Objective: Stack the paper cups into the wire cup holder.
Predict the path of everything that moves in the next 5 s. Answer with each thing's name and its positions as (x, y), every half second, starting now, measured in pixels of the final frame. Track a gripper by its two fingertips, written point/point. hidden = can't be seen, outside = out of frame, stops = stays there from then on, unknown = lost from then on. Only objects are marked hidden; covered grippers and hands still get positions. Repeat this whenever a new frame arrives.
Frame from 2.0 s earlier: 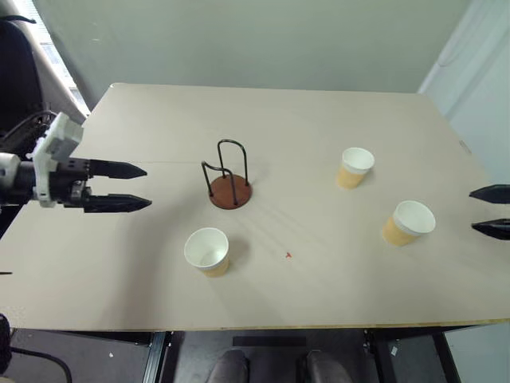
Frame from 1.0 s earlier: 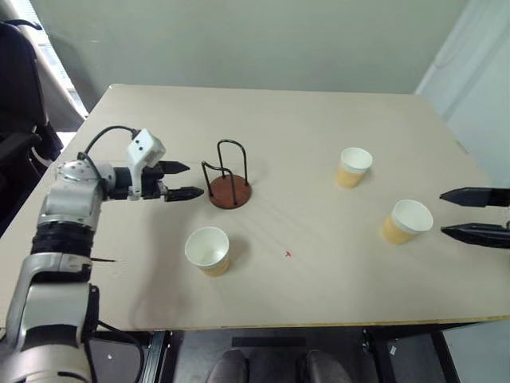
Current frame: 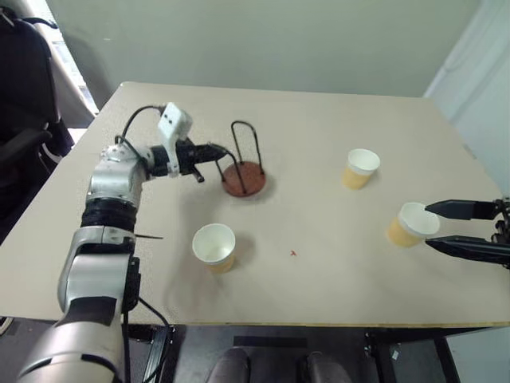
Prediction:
wire cup holder with wooden base: (241, 162) (290, 199) (308, 239) (305, 251) (303, 259) stops
yellow and white paper cup: (410, 223) (410, 223) (410, 223) (410, 223) (410, 223) (410, 223) (410, 223) (410, 223) (389, 203) (339, 187) (314, 225)
left gripper: (227, 150)/(228, 153) (284, 175)/(283, 179) (304, 215)/(304, 219) (298, 211)/(294, 229) (289, 199)/(282, 235) (231, 177)/(226, 216) (210, 203)/(202, 250) (209, 191)/(210, 239) (209, 191)/(210, 237) (209, 195)/(211, 241) (208, 200)/(209, 246)
right gripper: (424, 208)/(425, 241) (430, 209)/(430, 242) (430, 214)/(430, 247) (427, 214)/(425, 247) (426, 214)/(421, 244) (418, 216)/(409, 243) (413, 222)/(408, 250) (406, 221)/(399, 237) (398, 204)/(390, 218) (356, 190)/(347, 207) (324, 224)/(323, 242)

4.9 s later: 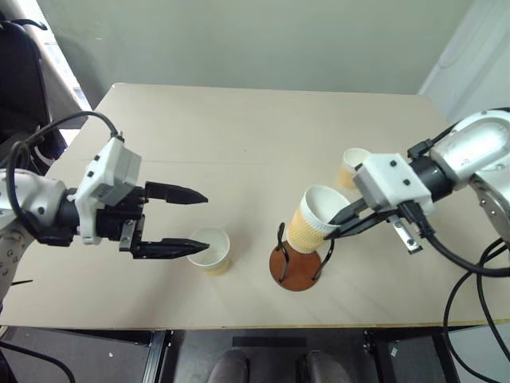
yellow and white paper cup: (317, 219) (304, 251) stops
yellow and white paper cup: (358, 168) (358, 168) (358, 168) (358, 168) (358, 168) (354, 152) (327, 185) (312, 217) (308, 226) (304, 245) (304, 245)
left gripper: (209, 200)/(210, 246) (207, 199)/(209, 245) (206, 196)/(209, 243) (206, 200)/(210, 246) (206, 203)/(210, 249) (205, 203)/(209, 248) (206, 203)/(209, 248) (207, 205)/(210, 250) (207, 208)/(210, 252) (203, 210)/(206, 254) (193, 214)/(196, 251)
right gripper: (328, 223)/(324, 239) (311, 231)/(323, 254) (355, 138)/(356, 173) (355, 155)/(354, 186) (356, 167)/(354, 184) (359, 155)/(355, 166) (343, 186)/(339, 202) (330, 218)/(327, 235) (322, 222)/(327, 242) (309, 208)/(342, 252) (352, 174)/(378, 229)

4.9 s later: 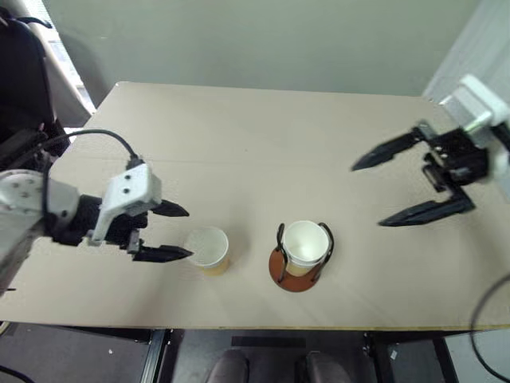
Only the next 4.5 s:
yellow and white paper cup: (210, 251) (210, 251) (206, 252) (229, 210) (266, 192) (301, 211) (304, 223) (313, 237) (312, 239) (307, 239)
left gripper: (190, 215)/(194, 253) (207, 211)/(207, 246) (214, 222)/(214, 241) (238, 185)/(241, 195) (281, 168)/(283, 179) (326, 192)/(324, 203) (328, 206)/(325, 216) (345, 196)/(316, 226) (265, 190)/(246, 223) (159, 187)/(161, 215)
right gripper: (351, 169)/(378, 223) (357, 191)/(377, 250) (362, 201)/(376, 261) (375, 198)/(388, 258) (386, 198)/(397, 261) (390, 203)/(399, 270) (388, 210)/(396, 275) (390, 213)/(397, 277) (419, 207)/(422, 260) (454, 200)/(453, 237)

